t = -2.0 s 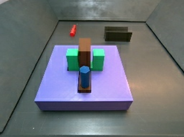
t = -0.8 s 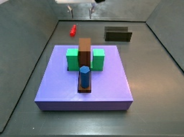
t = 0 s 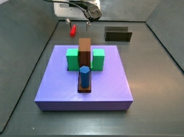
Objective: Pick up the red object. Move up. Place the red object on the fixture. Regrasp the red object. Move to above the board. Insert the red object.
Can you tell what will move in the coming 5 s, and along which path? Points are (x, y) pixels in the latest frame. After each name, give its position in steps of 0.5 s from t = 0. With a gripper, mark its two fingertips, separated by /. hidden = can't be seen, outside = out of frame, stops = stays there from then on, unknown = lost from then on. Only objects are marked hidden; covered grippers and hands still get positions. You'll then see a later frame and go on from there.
red peg: (73, 31) (73, 31) (73, 31) (73, 31) (73, 30) (72, 30) (72, 30) (72, 29) (72, 24) (73, 18) (84, 2)
gripper: (87, 30)/(71, 29) (84, 32)/(68, 31) (80, 35)/(65, 33) (78, 35)/(63, 33) (78, 35)/(63, 33) (74, 34)/(67, 33) (75, 33)/(68, 33) (75, 32)/(68, 31) (74, 25)/(67, 24) (77, 20)/(69, 19) (87, 6)/(79, 4)

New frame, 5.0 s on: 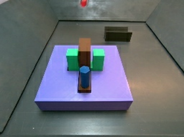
red peg: (84, 2) hidden (98, 1) (103, 1) (109, 6) (113, 17) (116, 22) (119, 26) (121, 29) stops
gripper: (87, 6)/(79, 4) outside outside outside (113, 4)/(104, 4) (118, 16)/(109, 16) (124, 24)/(115, 24) (126, 28)/(117, 28) (126, 29)/(118, 29) (132, 28)/(113, 28) (140, 20)/(121, 18)

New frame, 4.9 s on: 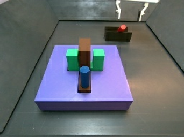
gripper: (139, 21)/(119, 19) (145, 17)/(126, 15) (146, 15)/(127, 13) (148, 17)/(128, 16) (146, 16)/(126, 16) (143, 17)/(123, 19) (139, 23)/(120, 25) (136, 24)/(118, 26) (134, 25)/(115, 27) (132, 28)/(114, 30) (128, 28)/(117, 29)

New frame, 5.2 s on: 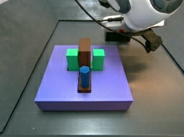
red peg: (121, 30) (122, 29) (123, 28) hidden hidden hidden hidden hidden hidden (90, 2) (91, 8)
gripper: (127, 28)/(118, 29) (127, 28)/(119, 29) (127, 28)/(119, 28) (129, 22)/(120, 23) outside outside outside outside outside outside outside

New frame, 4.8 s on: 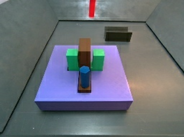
red peg: (92, 3) (89, 14) (87, 22) (87, 27) (89, 32) (88, 34) (87, 35) (86, 36) (86, 41) (87, 43) (87, 43)
gripper: outside (95, 9)/(82, 9) (93, 15)/(80, 15) (93, 21)/(80, 21) (95, 27)/(83, 26) (94, 28)/(82, 27) (93, 29)/(81, 28) (92, 30)/(80, 29) (91, 35)/(80, 34) (93, 39)/(81, 38) (93, 38)/(82, 38)

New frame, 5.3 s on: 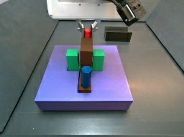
red peg: (87, 43) (88, 42) (88, 42) (88, 42) (87, 42) (88, 43) (88, 43) (88, 43) (88, 43) (88, 43) (87, 47)
gripper: (93, 37)/(82, 37) (93, 36)/(82, 36) (93, 36)/(82, 36) (93, 37)/(82, 38) (93, 37)/(82, 37) (92, 37)/(81, 38) (92, 37)/(81, 39) (93, 38)/(82, 39) (93, 38)/(82, 39) (93, 38)/(82, 38) (92, 42)/(82, 43)

